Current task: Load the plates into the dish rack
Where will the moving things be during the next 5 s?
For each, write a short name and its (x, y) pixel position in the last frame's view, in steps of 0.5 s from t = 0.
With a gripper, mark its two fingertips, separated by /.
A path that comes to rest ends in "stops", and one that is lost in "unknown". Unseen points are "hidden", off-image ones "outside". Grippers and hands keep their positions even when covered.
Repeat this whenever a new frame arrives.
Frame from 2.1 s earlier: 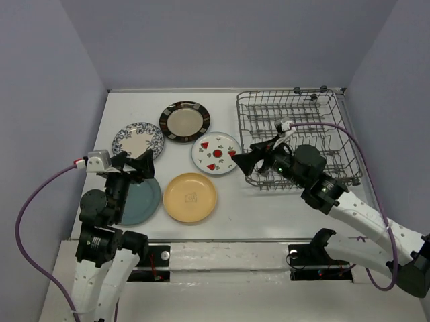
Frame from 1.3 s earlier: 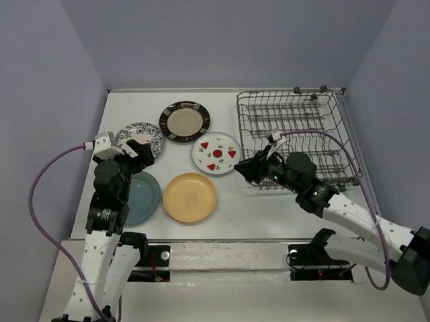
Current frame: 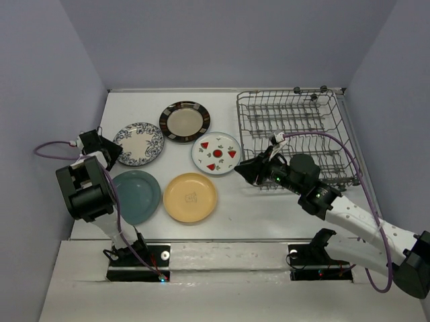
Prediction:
blue floral plate: (138, 144) (137, 137) (137, 137) (169, 131) (197, 157) (209, 160) (251, 126) (319, 98) (340, 110) (330, 119) (326, 123)
robot's left gripper: (113, 161)/(120, 150) (119, 144)/(119, 144) (110, 150)/(110, 150) (147, 139)/(147, 139) (168, 153)/(168, 153) (174, 156)/(174, 156) (172, 155)/(186, 160) (182, 169)/(197, 180) (184, 173)/(199, 185) stops
robot's right gripper: (234, 167)/(238, 164) (234, 168)/(238, 165) (230, 170)/(242, 161) (227, 167)/(241, 160) (223, 153)/(239, 149) (219, 160)/(219, 160) (262, 128)/(263, 128) (340, 98)/(342, 99) (350, 112)/(353, 113) (341, 122)/(344, 122) (338, 124)/(341, 125)

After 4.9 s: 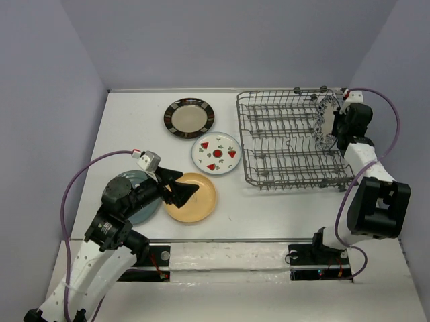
dark-rimmed beige plate: (189, 118) (189, 118) (189, 118) (189, 118) (189, 118) (189, 118) (189, 118) (191, 117) (192, 117) (184, 100) (217, 118)
robot's left gripper: (183, 173)/(198, 185) (182, 172)/(198, 183) (181, 172)/(197, 182) (180, 172)/(197, 180) (173, 167)/(193, 169) (171, 146)/(189, 138) (157, 138)/(169, 124) (168, 125)/(176, 113) (174, 121)/(174, 120) (164, 110)/(164, 110) (190, 114)/(190, 114)
robot's right gripper: (339, 124)/(341, 124) (332, 123)/(343, 124) (326, 123)/(344, 127) (326, 111)/(344, 120) (309, 117)/(321, 123) (279, 143)/(289, 141) (268, 158)/(277, 152) (263, 157)/(272, 153) (261, 155)/(269, 151) (254, 135)/(263, 132) (247, 111)/(258, 110)

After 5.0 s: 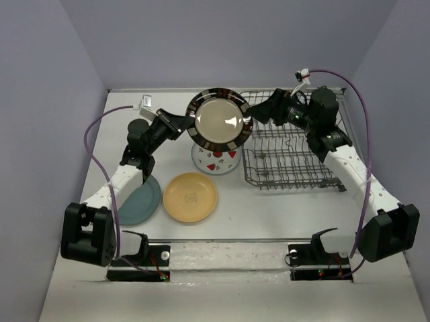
dark-rimmed beige plate: (220, 120) (224, 127) (228, 133) (283, 114) (309, 115) (310, 121) (309, 125) stops
robot's left gripper: (192, 117)/(192, 116) (196, 120)/(196, 120) (197, 125)/(204, 123) (175, 133)/(194, 137) (178, 139)/(199, 147) (178, 141)/(199, 149) (179, 142)/(200, 150) (182, 144)/(203, 150) (186, 150)/(206, 151) (185, 147)/(203, 144) (186, 154)/(200, 151)
robot's right gripper: (246, 110)/(258, 110) (245, 123)/(257, 123) (244, 136)/(244, 136) (295, 109)/(297, 109) (321, 118)/(323, 117) (321, 120)/(323, 120) (319, 127)/(321, 127) (311, 119)/(330, 122) (310, 97)/(332, 103) (292, 115)/(309, 118) (290, 119)/(306, 120)

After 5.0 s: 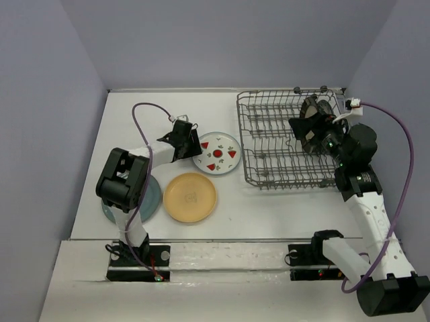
white watermelon-pattern plate: (216, 154) (208, 149) (199, 143) (198, 138) (205, 141) (208, 143) (216, 136) (262, 112) (292, 115) (296, 122) (296, 127)
robot's left gripper: (186, 154)/(199, 151) (192, 149)/(192, 149) (177, 138)/(177, 138) (172, 135)/(172, 135) (178, 134)/(178, 134) (182, 134)/(182, 134) (173, 130)/(189, 126) (163, 138)/(183, 139) (166, 145)/(188, 149) stops
robot's right gripper: (290, 119)/(306, 120) (288, 118)/(303, 120) (256, 129)/(269, 127) (230, 134)/(243, 133) (223, 137)/(235, 136) (221, 141)/(229, 140) (226, 138)/(227, 138) (284, 113)/(285, 113) (310, 116)/(312, 116) (308, 122)/(310, 122) (304, 127)/(307, 127)

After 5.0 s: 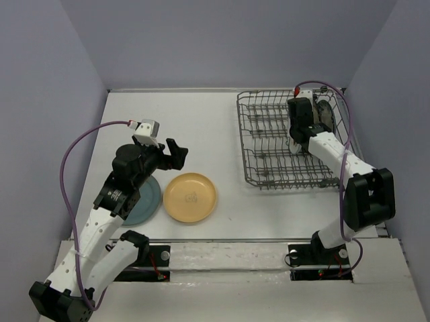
yellow plate: (190, 197) (190, 197) (190, 197) (190, 197) (192, 197) (197, 195) (221, 141) (224, 139) (228, 148) (231, 153) (248, 131)
robot's left gripper: (165, 145)/(187, 149) (164, 145)/(186, 149) (157, 143)/(180, 145) (151, 142)/(173, 141) (152, 142)/(174, 142) (151, 142)/(173, 142) (159, 142)/(181, 145) (182, 150)/(199, 151) (205, 154)/(206, 154) (210, 151)/(211, 152) (192, 135)/(207, 140)
robot's right gripper: (304, 127)/(306, 127) (295, 121)/(316, 122) (266, 116)/(270, 116) (204, 172)/(214, 164) (207, 183)/(213, 180) (216, 180)/(216, 180) (250, 121)/(250, 121) (251, 129)/(251, 129) (249, 142)/(254, 140) (243, 153)/(250, 148) (253, 139)/(255, 138)

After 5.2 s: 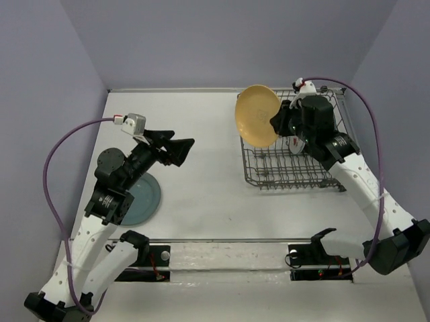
yellow plate: (258, 116) (276, 116) (281, 125) (280, 127) stops
robot's left gripper: (175, 131)/(194, 138) (171, 146)/(191, 151) (169, 145)/(190, 150) (169, 145)/(190, 150) (169, 145)/(190, 150) (167, 145)/(189, 149) (152, 142)/(176, 142) (130, 142)/(155, 138) stops
robot's right gripper: (272, 119)/(275, 119) (291, 121)/(294, 121) (291, 126)/(294, 126) (287, 129)/(290, 128) (279, 134)/(295, 133) (271, 120)/(291, 120) (205, 152)/(208, 151) (164, 187)/(172, 187) (144, 195)/(150, 196) (151, 197)/(151, 197) (169, 182)/(169, 182)

